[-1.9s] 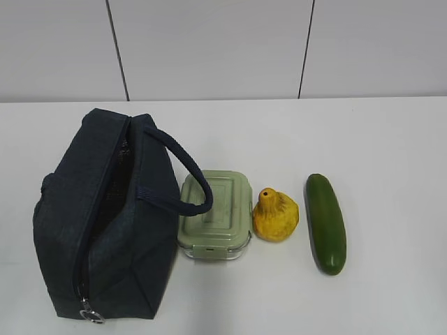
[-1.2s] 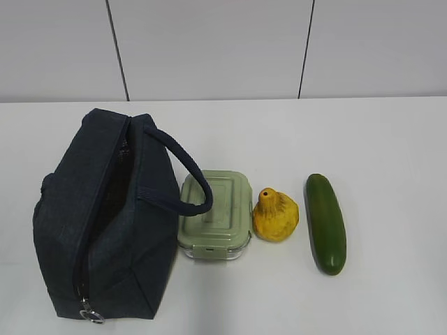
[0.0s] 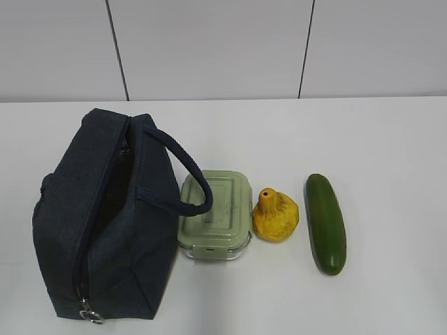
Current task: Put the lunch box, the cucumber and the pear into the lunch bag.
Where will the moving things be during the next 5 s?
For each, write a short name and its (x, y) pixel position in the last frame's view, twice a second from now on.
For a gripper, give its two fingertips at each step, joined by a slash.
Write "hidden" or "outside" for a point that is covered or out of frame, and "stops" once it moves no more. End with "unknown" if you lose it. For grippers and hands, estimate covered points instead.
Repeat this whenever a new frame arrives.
green cucumber: (326, 223) (326, 223) (326, 223) (326, 223) (326, 223) (326, 223) (326, 223) (326, 223) (323, 223) (335, 184) (180, 85)
robot's left gripper: outside outside (55, 126)/(75, 127) (40, 160)/(59, 162) (52, 190)/(70, 191) (63, 196)/(65, 196) (63, 196)/(65, 196) (63, 195)/(64, 195) stops
robot's right gripper: outside outside (404, 188)/(439, 186) (352, 190)/(382, 191) (347, 187)/(376, 189) (342, 188)/(370, 190) (314, 210)/(351, 215) (310, 224)/(346, 229) (309, 230)/(336, 232) (324, 194)/(346, 195) (171, 99)/(197, 102)

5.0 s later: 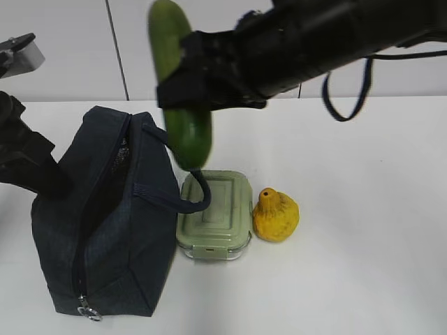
green cucumber: (180, 85) (137, 133) (120, 173) (141, 200) (130, 199) hidden hidden hidden hidden hidden hidden
yellow pear: (275, 216) (275, 216) (278, 217) (284, 219) (285, 219) (285, 219) (285, 219) (285, 219) (285, 219) (284, 211) (261, 144)
robot's right gripper: (171, 99)/(197, 102) (76, 130)/(108, 134) (131, 190)/(159, 183) (144, 213)/(175, 202) (130, 162)/(168, 146) (270, 151)/(302, 135) (266, 192)/(295, 176) (275, 213)/(303, 197) (273, 210)/(295, 198) (283, 205)/(290, 201) (269, 125)/(277, 121)

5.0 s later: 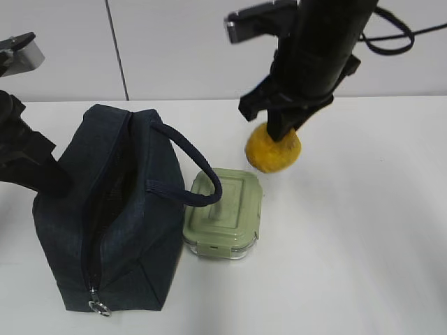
yellow pear: (273, 147) (131, 119) (122, 191) (133, 209) hidden hidden hidden hidden hidden hidden hidden
robot's right gripper: (275, 135)/(283, 131) (146, 98)/(156, 93) (121, 173)/(130, 166) (132, 203)/(149, 190) (152, 165)/(184, 146) (247, 164)/(272, 170) (258, 195)/(278, 210) (249, 193)/(268, 211) (243, 200)/(263, 219) (235, 196)/(255, 215) (234, 198)/(255, 216)

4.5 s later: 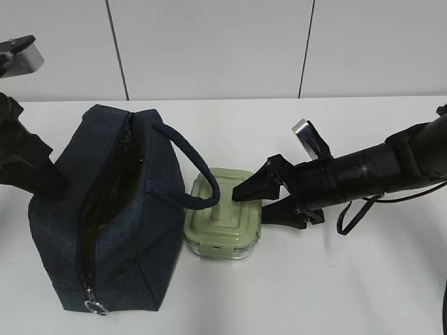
dark blue lunch bag: (108, 210) (108, 210) (108, 210) (108, 210) (108, 210) (108, 210) (108, 210) (109, 211) (114, 211) (121, 209) (115, 208)
lunch box with green lid: (223, 213) (223, 213) (222, 213) (219, 214) (229, 204) (259, 164) (200, 103) (152, 108) (134, 134) (165, 185) (147, 193)
robot's right gripper: (236, 195)/(255, 215) (234, 198)/(255, 216) (234, 203)/(255, 221) (236, 205)/(248, 216) (243, 197)/(254, 208) (281, 159)/(292, 170) (232, 92)/(243, 106) (143, 69)/(163, 82) (157, 137)/(177, 143) (172, 171)/(193, 172) (123, 181)/(148, 180)

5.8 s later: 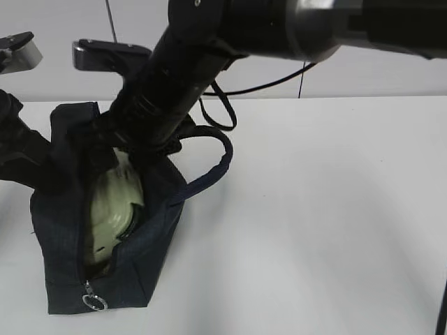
dark blue lunch bag: (105, 208) (106, 207) (106, 207) (131, 196) (155, 185) (198, 190) (201, 193) (207, 196) (216, 201) stops
yellow pear: hidden hidden hidden hidden (137, 220) hidden (183, 214) hidden hidden (189, 215) (189, 215)
lunch box with green lid: (115, 206) (120, 197) (120, 197) (139, 185) (158, 172) (199, 181) (201, 181) (206, 181) (215, 182) stops
robot's left gripper: (62, 187)/(63, 187) (62, 188)/(63, 188) (62, 188)/(63, 188) (63, 183)/(64, 183) (92, 164)/(93, 164) (150, 151)/(152, 151) (148, 155)/(151, 156) (129, 114)/(144, 117) (114, 150)/(128, 156) (98, 161)/(111, 172) (73, 174)/(87, 188)
robot's right gripper: (85, 178)/(130, 168) (142, 153)/(177, 138) (160, 184)/(189, 168) (179, 150)/(181, 150) (211, 145)/(211, 145) (239, 172)/(239, 172) (232, 178)/(245, 176) (220, 158)/(258, 151) (194, 112)/(234, 107) (196, 230)/(229, 194) (237, 286)/(256, 259)

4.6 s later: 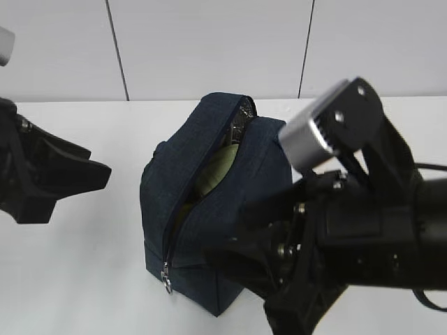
robot's left gripper: (93, 167)/(106, 178) (71, 172)/(85, 186) (74, 166)/(89, 177) (78, 173)/(92, 185) stops
robot's right gripper: (208, 257)/(237, 222) (227, 291)/(245, 268) (206, 301)/(218, 283) (244, 261)/(256, 247) (236, 267)/(249, 252) (248, 276)/(261, 262) (216, 298)/(231, 277) outside/(204, 326) outside/(213, 319) (163, 328)/(182, 313) (165, 315)/(184, 302)

